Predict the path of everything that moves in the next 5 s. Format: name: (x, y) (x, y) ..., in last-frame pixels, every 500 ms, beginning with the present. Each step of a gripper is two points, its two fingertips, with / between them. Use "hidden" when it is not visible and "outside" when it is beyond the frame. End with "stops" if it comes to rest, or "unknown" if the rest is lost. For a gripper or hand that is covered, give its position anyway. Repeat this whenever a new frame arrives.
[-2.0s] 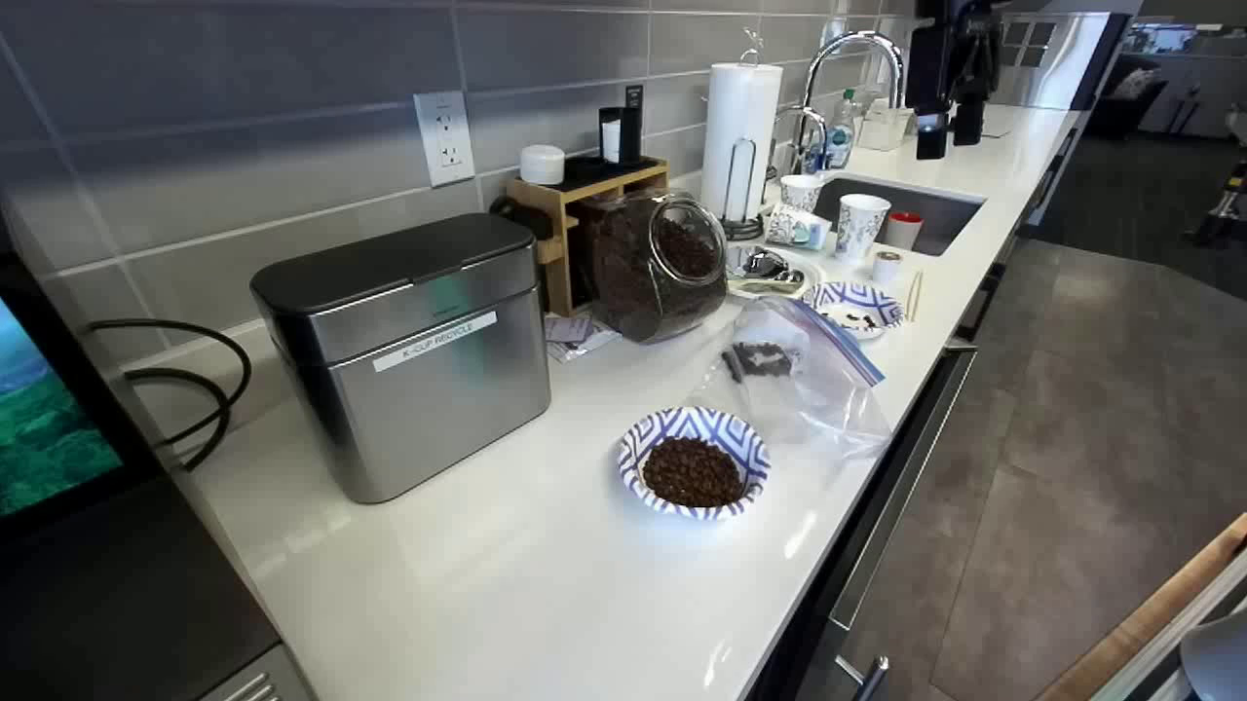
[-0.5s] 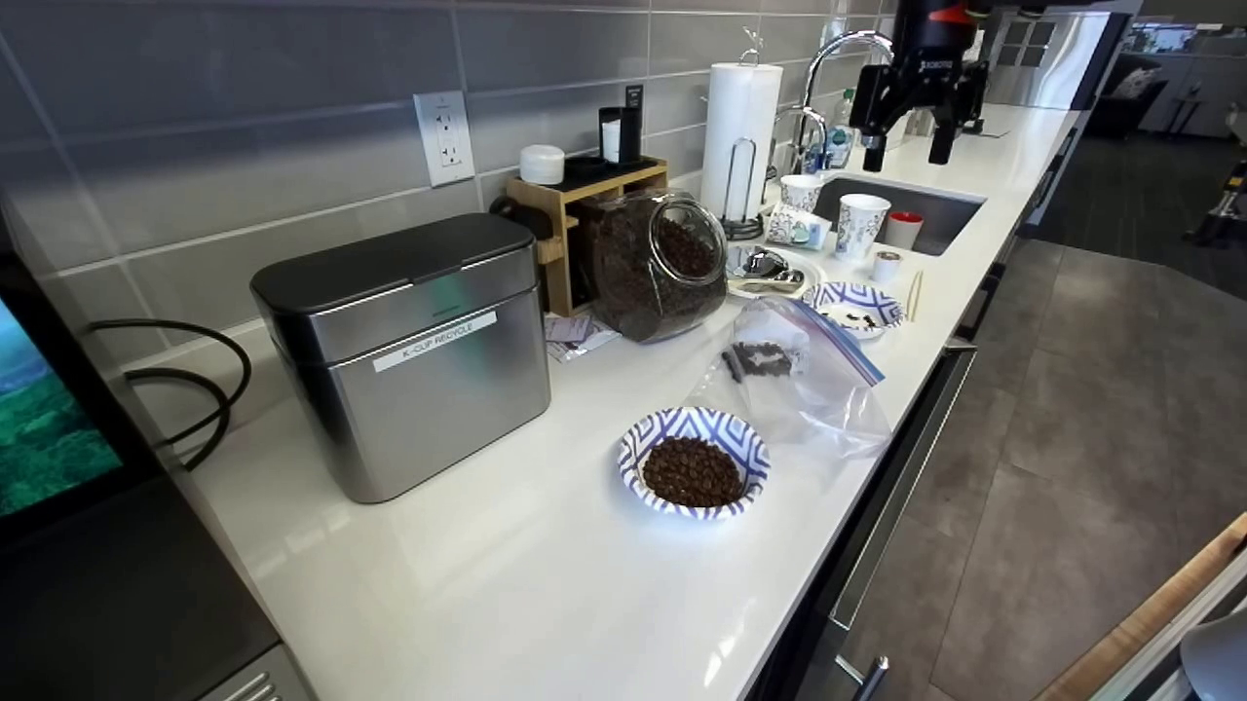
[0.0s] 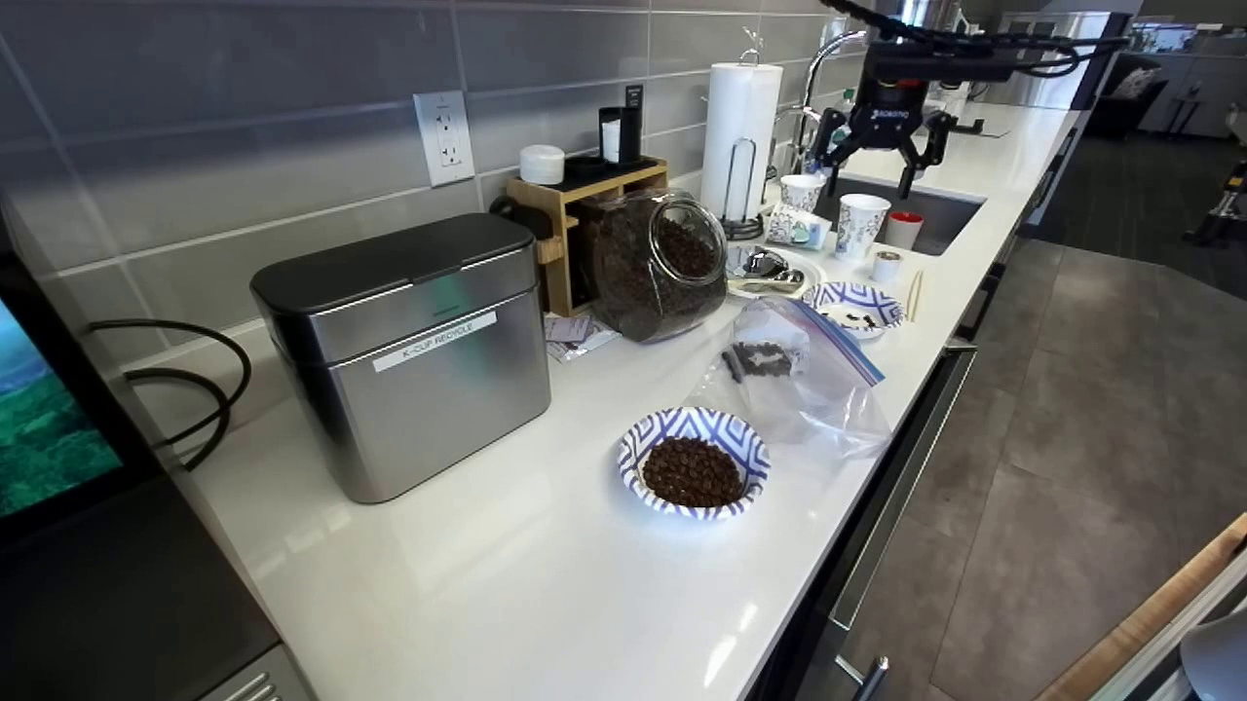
gripper: (898, 198)/(831, 196) (884, 211)/(817, 205) (879, 211)/(814, 205) (856, 225)/(795, 215) (835, 242)/(778, 231) (815, 255)/(760, 245) (808, 268)/(755, 257) (804, 271)/(752, 260) (792, 270)/(742, 258) (781, 275)/(733, 262) (779, 279)/(731, 266)

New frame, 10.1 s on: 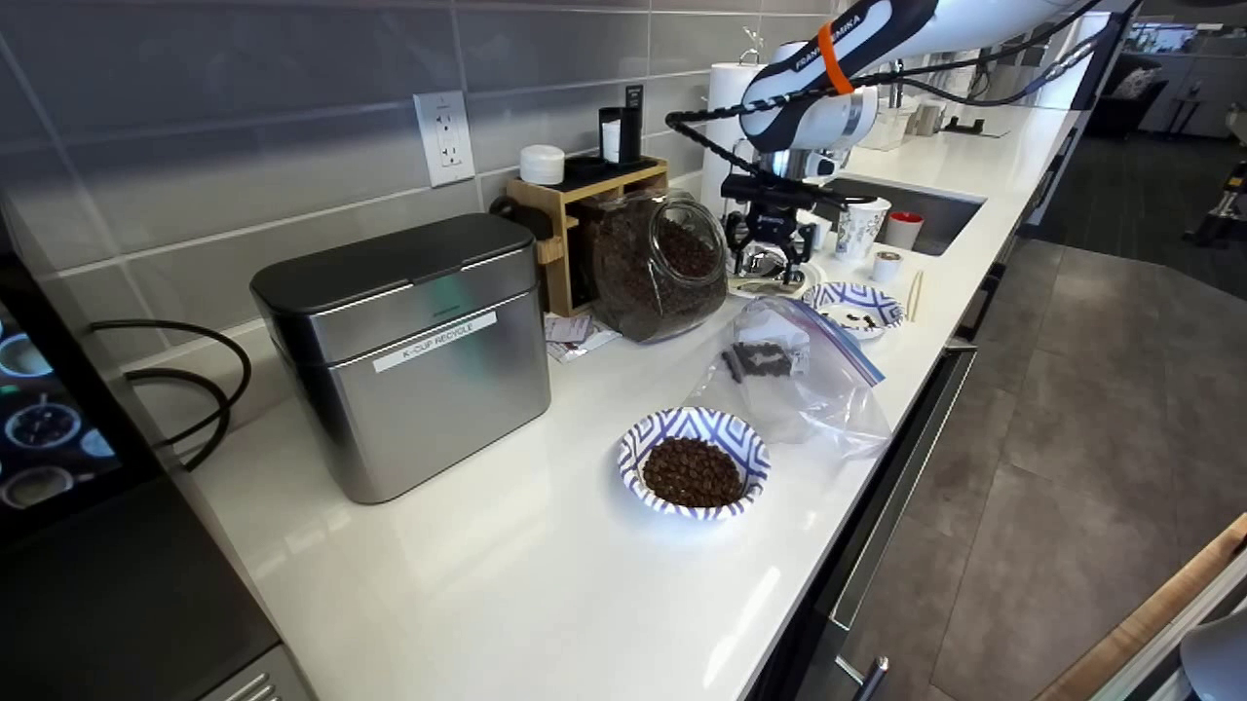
gripper: (785, 282)/(740, 273) (784, 282)/(740, 272) (776, 285)/(739, 276) (773, 284)/(739, 277) (768, 287)/(744, 282) (759, 284)/(749, 282) (754, 279)/(751, 279) (750, 268)/(747, 267) (744, 267)/(741, 266) (754, 281)/(743, 278) (777, 273)/(739, 261)

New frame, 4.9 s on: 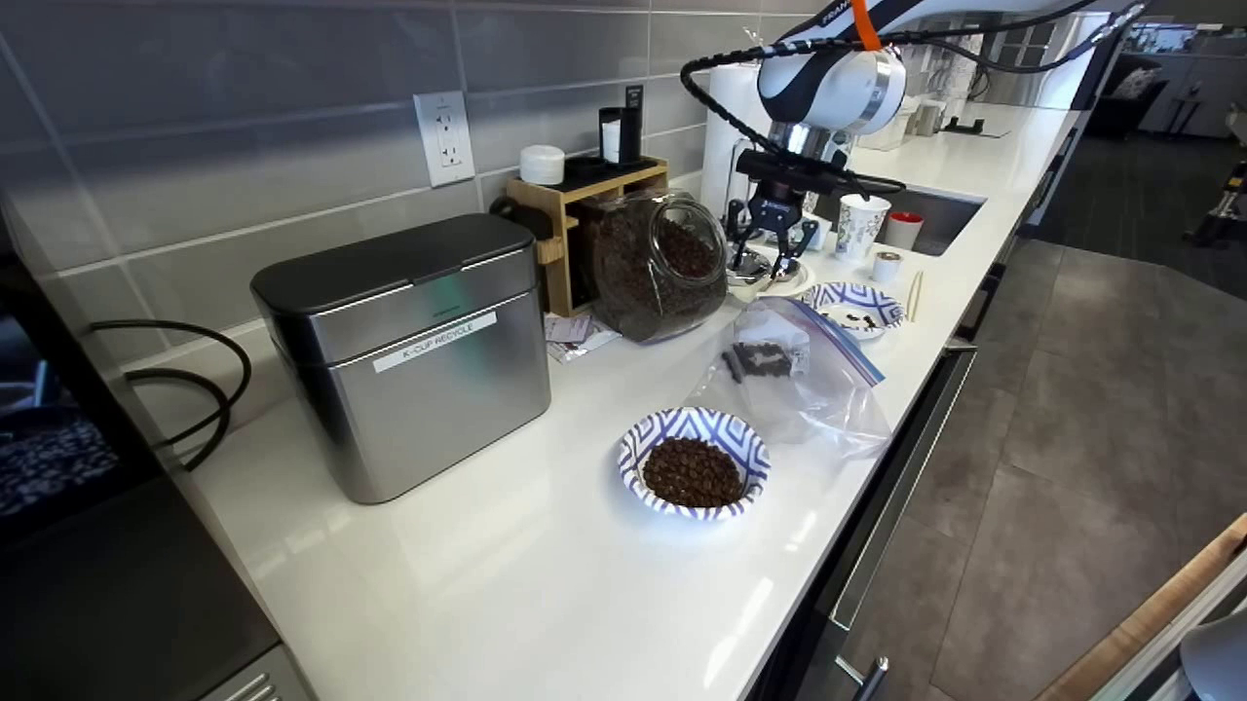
white plastic spoon: (762, 288) (762, 288) (762, 288) (762, 288) (761, 287) (761, 272) (762, 247) (748, 206) (752, 194) (730, 175) (761, 185)
gripper: (770, 277)/(739, 267) (789, 272)/(739, 256) (786, 282)/(736, 267) (778, 287)/(735, 273) (765, 288)/(750, 283) (764, 281)/(757, 279) (767, 250)/(760, 247) (750, 209)/(743, 205) (754, 198)/(748, 193) (735, 176)/(729, 171) (764, 182)/(758, 176)

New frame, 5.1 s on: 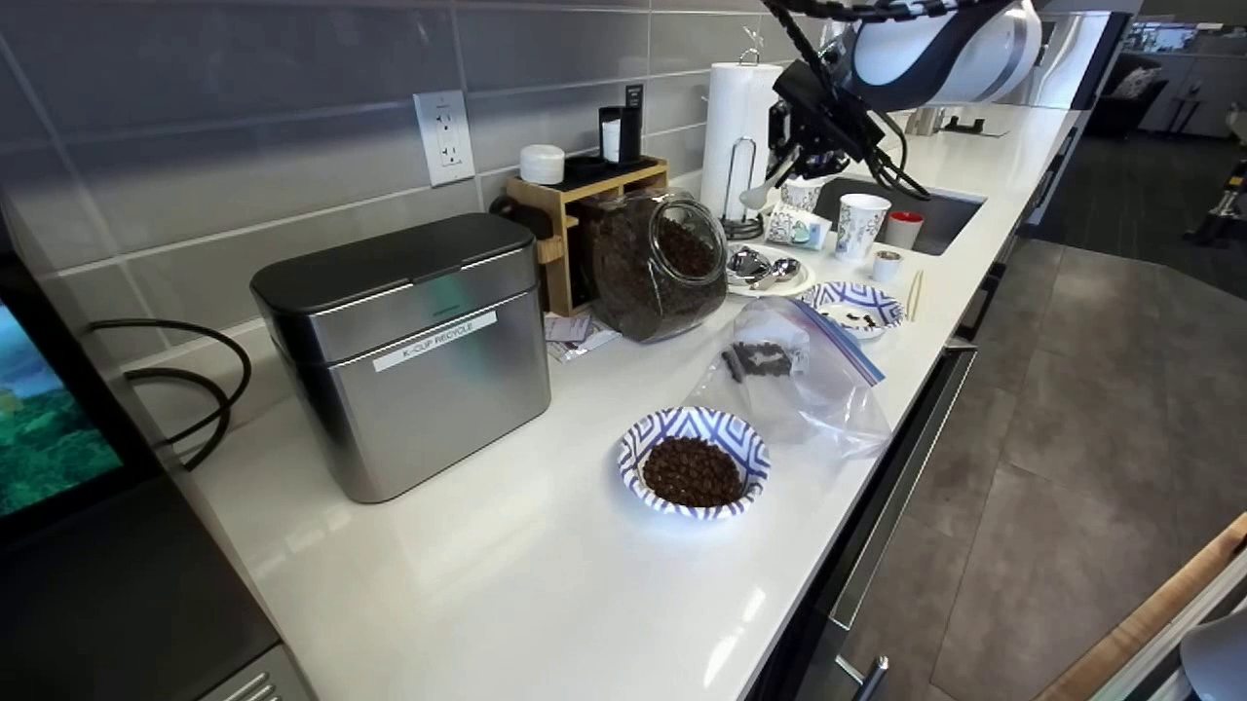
white plastic spoon: (766, 187) (744, 180) (740, 197) (747, 206) (750, 212) (734, 213) (713, 216) (697, 220) (705, 230) (713, 242) (703, 242)
gripper: (775, 183)/(769, 178) (758, 176)/(752, 171) (749, 203)/(741, 198) (757, 200)/(749, 196) (764, 208)/(756, 204) (748, 197)/(740, 193) (723, 200)/(715, 196) (710, 201)/(702, 196) (726, 210)/(719, 206) (740, 223)/(733, 219) (732, 222)/(726, 217)

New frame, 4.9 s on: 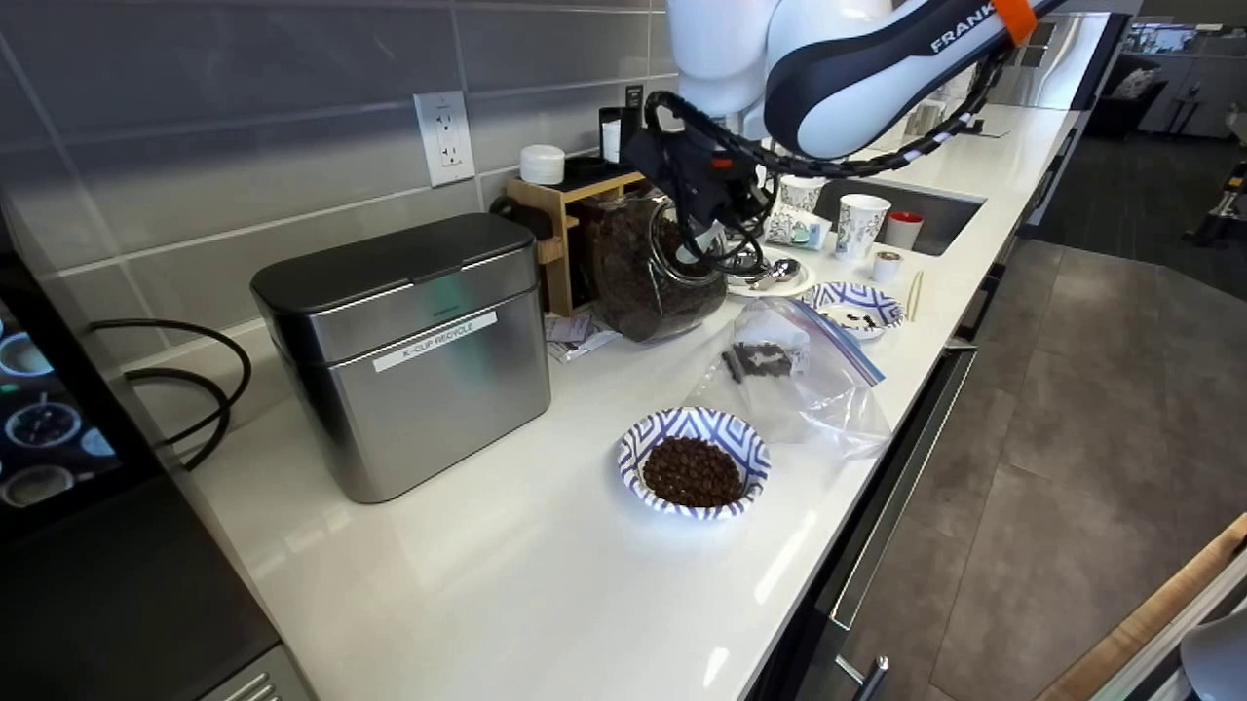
gripper: (735, 222)/(729, 217) (729, 220)/(723, 215) (730, 222)/(724, 217) (736, 227)/(730, 222) (737, 226)/(731, 222) (737, 227)/(731, 222) (739, 236)/(734, 232) (738, 239)/(733, 235) (734, 245)/(729, 240) (728, 246)/(723, 241) (726, 253)/(722, 248)

